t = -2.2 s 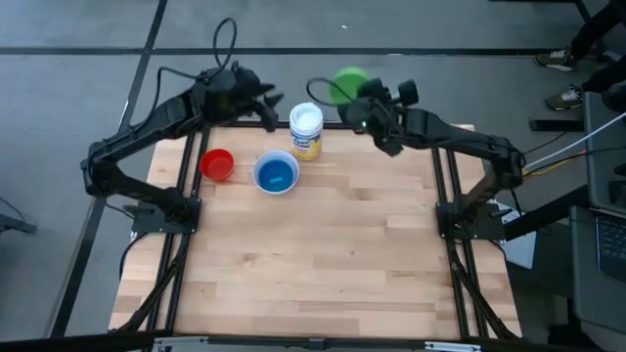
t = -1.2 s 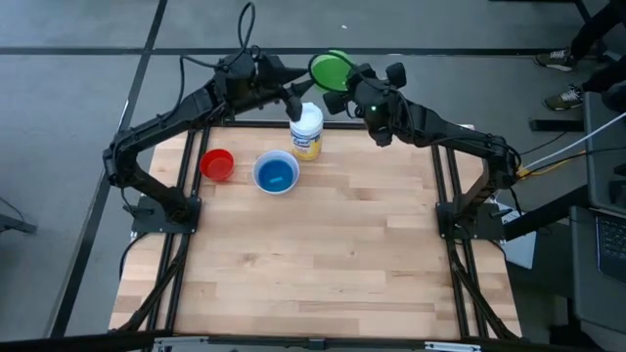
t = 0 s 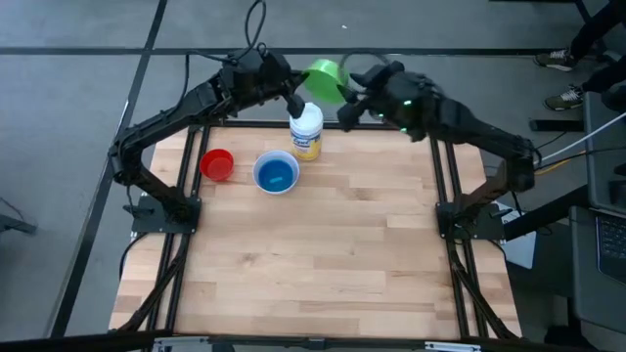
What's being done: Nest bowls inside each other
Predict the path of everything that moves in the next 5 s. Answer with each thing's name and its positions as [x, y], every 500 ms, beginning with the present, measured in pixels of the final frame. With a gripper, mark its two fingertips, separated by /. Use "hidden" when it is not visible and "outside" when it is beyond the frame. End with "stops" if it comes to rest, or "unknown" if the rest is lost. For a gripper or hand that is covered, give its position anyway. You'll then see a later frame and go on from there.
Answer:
green bowl: [326, 81] [294, 121] [273, 163] [271, 172] [272, 171] [273, 178] stops
robot's left gripper: [307, 73]/[307, 73] [285, 111]/[285, 111] [266, 150]/[266, 151] [265, 163]/[265, 163] [265, 157]/[265, 157] [268, 167]/[268, 167] [263, 164]/[265, 169] [291, 115]/[294, 121] [223, 112]/[229, 119] [207, 157]/[214, 165] [221, 175]/[228, 182]
robot's right gripper: [341, 82]/[354, 72] [364, 101]/[371, 87] [363, 111]/[368, 96] [361, 119]/[365, 102] [362, 116]/[365, 101] [359, 116]/[362, 102] stops

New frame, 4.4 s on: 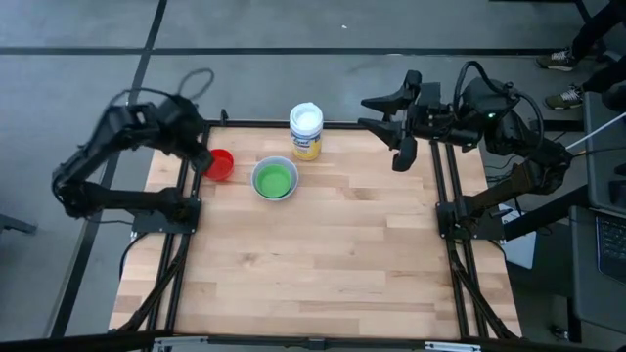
red bowl: [216, 165] [216, 165] [216, 165] [216, 165] [216, 165] [231, 164] [245, 163] [260, 164] [271, 171] [273, 172] [274, 175]
robot's left gripper: [206, 150]/[213, 156] [221, 173]/[228, 180] [218, 173]/[225, 180] [224, 172]/[232, 177] [226, 175]/[233, 181] [229, 175]/[230, 175] [242, 148]/[242, 149] [268, 176]/[268, 176] [280, 183]/[280, 183] [278, 183]/[278, 183] [277, 190]/[277, 190]

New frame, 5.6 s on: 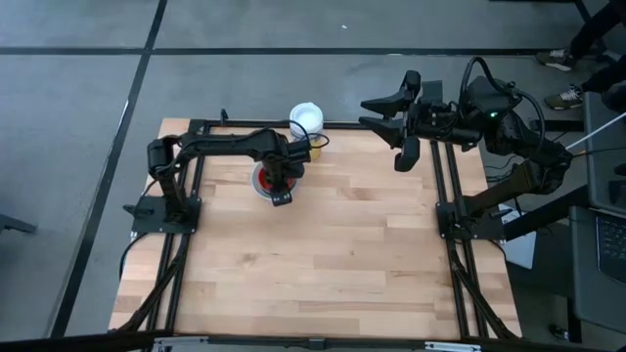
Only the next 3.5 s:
robot's left gripper: [280, 190]/[281, 195] [290, 160]/[295, 169] [213, 68]/[211, 79] [116, 150]/[106, 168] [96, 181]/[91, 199] [108, 192]/[105, 209] [163, 183]/[160, 200] [227, 168]/[225, 181]
robot's right gripper: [359, 119]/[361, 105] [360, 115]/[362, 98] [379, 124]/[380, 111] [440, 145]/[441, 134] [478, 148]/[478, 136] [458, 161]/[460, 149] [411, 174]/[413, 165] [402, 176]/[405, 168]

